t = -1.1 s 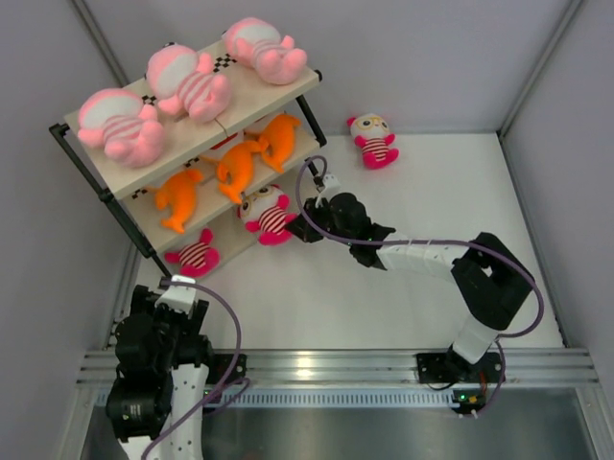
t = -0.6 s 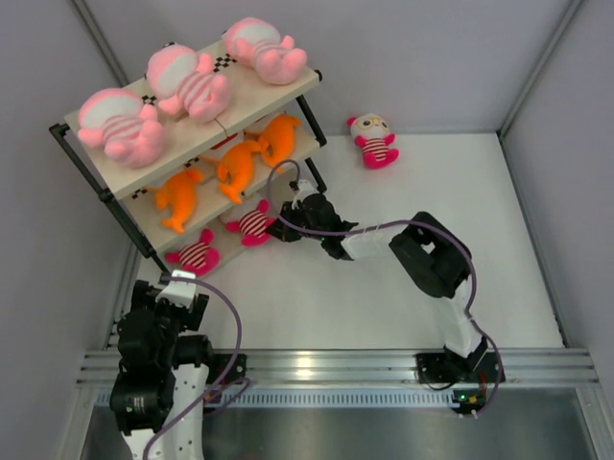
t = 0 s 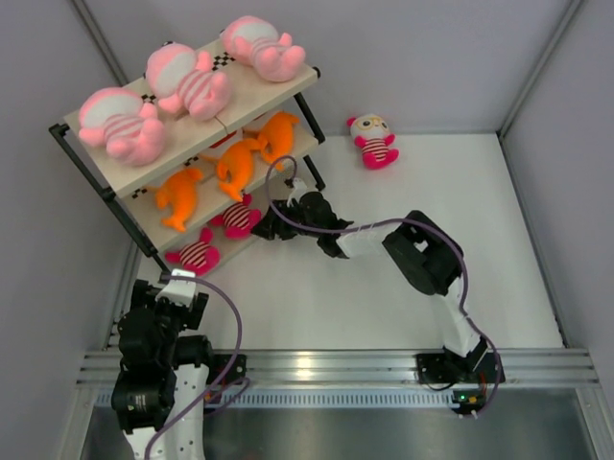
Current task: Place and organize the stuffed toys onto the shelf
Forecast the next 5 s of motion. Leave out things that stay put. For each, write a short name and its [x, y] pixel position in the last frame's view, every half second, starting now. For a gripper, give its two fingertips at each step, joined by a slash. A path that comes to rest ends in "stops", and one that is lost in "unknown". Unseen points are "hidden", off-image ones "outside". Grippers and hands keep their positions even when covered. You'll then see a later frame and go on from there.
magenta striped plush doll: [373, 141] [373, 141] [372, 141] [371, 142] [372, 151] [326, 177] [283, 188] [271, 176] [270, 181] stops
robot's left gripper: [153, 286]/[192, 294] [152, 286]/[191, 294] [152, 285]/[191, 293] [153, 285]/[191, 293] [153, 284]/[191, 293] [149, 285]/[188, 292] [109, 280]/[159, 278] [101, 276]/[153, 273] [101, 277]/[152, 272] [94, 287]/[143, 275] [99, 294]/[145, 278]
robot's right gripper: [253, 229]/[266, 227] [358, 162]/[379, 169] [394, 156]/[408, 171] [384, 146]/[396, 160] [385, 168]/[386, 168] [345, 186]/[346, 186] [300, 193]/[301, 193] [285, 182]/[286, 182] [287, 188]/[310, 191] [385, 175]/[419, 179] [425, 190]/[462, 196]

